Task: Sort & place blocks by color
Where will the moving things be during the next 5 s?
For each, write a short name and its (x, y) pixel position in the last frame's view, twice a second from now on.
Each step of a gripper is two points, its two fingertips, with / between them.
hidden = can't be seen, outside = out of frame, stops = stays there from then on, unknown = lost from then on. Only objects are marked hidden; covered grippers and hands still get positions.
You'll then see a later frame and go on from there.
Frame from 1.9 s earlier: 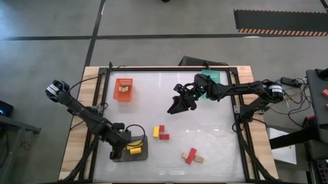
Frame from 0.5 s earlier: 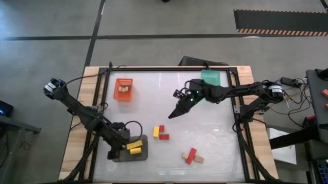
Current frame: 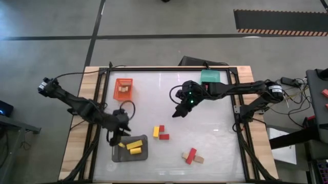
small red block: (161, 128) (161, 128) (161, 128) (161, 128) (161, 128) (161, 128) (161, 128) (163, 126) (167, 120) hidden hidden
robot's left gripper: (130, 132)/(130, 136) (133, 114)/(134, 117) (134, 110)/(135, 114) (134, 111)/(135, 115) (134, 111)/(135, 115) (134, 111)/(135, 115) (134, 111)/(135, 115) (134, 111)/(135, 115) (134, 111)/(135, 115) (137, 108)/(137, 112) (140, 102)/(141, 106)
robot's right gripper: (173, 117)/(175, 114) (171, 114)/(173, 109) (166, 122)/(166, 115) (163, 128)/(164, 120) (163, 133)/(164, 123) (162, 133)/(162, 124) (161, 131)/(161, 125) (161, 130)/(161, 125) (169, 116)/(171, 112) (182, 89)/(186, 86) (197, 75)/(202, 74)

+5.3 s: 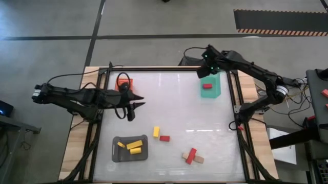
robot's left gripper: (144, 99)/(145, 103) (148, 99)/(149, 103) (149, 99)/(150, 103) (149, 99)/(150, 102) (148, 98)/(149, 101) (154, 104)/(155, 107) (161, 122)/(162, 123) (162, 129)/(162, 129) (163, 139)/(163, 139) (163, 141)/(162, 145) (167, 135)/(165, 142)
robot's right gripper: (204, 72)/(209, 71) (206, 74)/(211, 73) (204, 77)/(209, 77) (203, 77)/(209, 77) (197, 77)/(203, 78) (191, 87)/(196, 85) (192, 90)/(196, 87) (192, 95)/(197, 92) stops

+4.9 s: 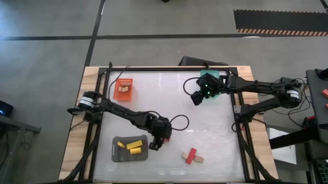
red rectangular block: (165, 139) (165, 139) (165, 139) (165, 139) (165, 138) (166, 131) (168, 109) (171, 93) (171, 86) (171, 85) (171, 83)
robot's left gripper: (166, 137)/(164, 143) (168, 136)/(166, 143) (169, 137)/(167, 144) (169, 137)/(168, 144) (168, 138)/(168, 141) (167, 134)/(167, 136) (169, 110)/(169, 113) (173, 92)/(173, 95) (172, 86)/(173, 88) (172, 84)/(173, 87) (172, 80)/(173, 83)
robot's right gripper: (192, 97)/(196, 94) (192, 97)/(196, 94) (192, 97)/(196, 94) (192, 97)/(196, 94) (192, 97)/(196, 94) (191, 97)/(195, 93) (182, 92)/(183, 85) (175, 90)/(175, 82) (176, 88)/(176, 80) (171, 90)/(172, 81) (172, 81)/(173, 72)

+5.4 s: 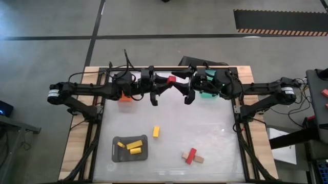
red rectangular block: (171, 81) (173, 82) (174, 82) (174, 82) (175, 81) (185, 76) (199, 76) (211, 77) (213, 84) (214, 87) (214, 89)
robot's left gripper: (173, 80)/(173, 83) (175, 81)/(175, 83) (175, 81)/(175, 83) (175, 81)/(175, 83) (172, 81)/(173, 88) (167, 81)/(168, 88) (151, 72)/(151, 79) (138, 65)/(137, 73) (143, 67)/(143, 75) (145, 68)/(145, 75) (148, 70)/(149, 77)
robot's right gripper: (171, 81)/(172, 73) (170, 81)/(171, 73) (170, 80)/(171, 76) (170, 79)/(171, 75) (171, 79)/(172, 75) (179, 71)/(181, 68) (204, 70)/(207, 69) (207, 75)/(210, 74) (209, 81)/(211, 80) (210, 83)/(214, 83) (209, 78)/(213, 77)

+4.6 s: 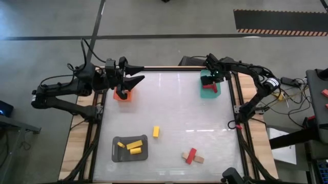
robot's left gripper: (145, 68)/(145, 75) (151, 73)/(153, 79) (157, 98)/(161, 100) (155, 112)/(159, 114) (153, 122)/(158, 124) (153, 126)/(160, 129) (152, 128)/(159, 131) (152, 129)/(159, 132) (154, 129)/(157, 131) (159, 127)/(162, 130) (157, 118)/(158, 123)
robot's right gripper: (210, 83)/(214, 82) (208, 76)/(212, 75) (206, 69)/(209, 68) stops

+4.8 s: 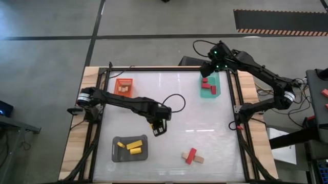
yellow rectangular block: (155, 125) hidden hidden hidden hidden hidden (130, 156) stops
robot's left gripper: (158, 121)/(159, 125) (154, 112)/(154, 116) (141, 117)/(141, 122) (131, 141)/(131, 147) (130, 147)/(130, 152) (129, 150)/(129, 155) (128, 149)/(128, 156) (129, 142)/(128, 148) (138, 116)/(139, 122) (143, 107)/(145, 113) (143, 107)/(145, 112)
robot's right gripper: (205, 69)/(208, 68) (204, 69)/(208, 67) (204, 69)/(208, 67) (204, 69)/(208, 67) (204, 69)/(208, 67) (204, 69)/(208, 67) (203, 70)/(206, 69) (195, 82)/(198, 81) (192, 108)/(194, 106) (204, 134)/(204, 130) (206, 146)/(205, 142)

